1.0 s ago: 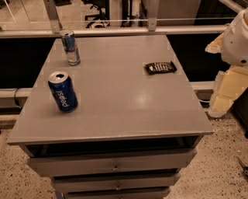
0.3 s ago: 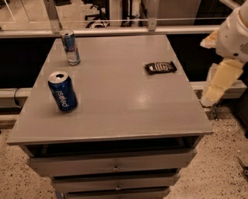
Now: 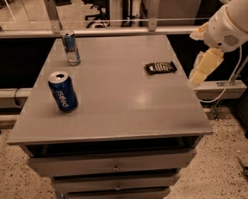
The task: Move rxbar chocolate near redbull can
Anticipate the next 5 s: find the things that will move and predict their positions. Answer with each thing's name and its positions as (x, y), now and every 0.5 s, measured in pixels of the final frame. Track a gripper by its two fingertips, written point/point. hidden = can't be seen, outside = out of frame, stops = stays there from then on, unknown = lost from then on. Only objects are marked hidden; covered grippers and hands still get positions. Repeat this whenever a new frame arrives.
black rxbar chocolate bar: (161, 68) (161, 68) (161, 68) (161, 68) (161, 68) (161, 68) (160, 67) (159, 67) (155, 68) (154, 60) (140, 55)
robot gripper: (191, 86)/(191, 36) (179, 80)/(180, 39) (170, 77)/(174, 42) (164, 76)/(169, 45) (161, 76)/(167, 47) (160, 76)/(164, 54) (159, 72)/(161, 59) (158, 67)/(158, 61) (157, 63)/(156, 60) (156, 55)/(154, 52) (143, 49)/(141, 46)

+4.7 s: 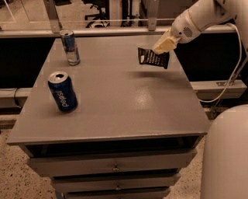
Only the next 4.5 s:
black rxbar chocolate bar: (153, 58) (133, 53) (113, 48) (101, 52) (92, 58) (89, 62) (88, 64) stops
robot gripper: (156, 52)/(154, 49) (136, 48)/(134, 44) (117, 43)/(115, 40) (104, 47)/(102, 44) (95, 54)/(93, 51) (92, 57)/(90, 54) (90, 59)/(88, 57) (88, 59)/(90, 54) (86, 59)/(92, 51) (102, 53)/(109, 44)

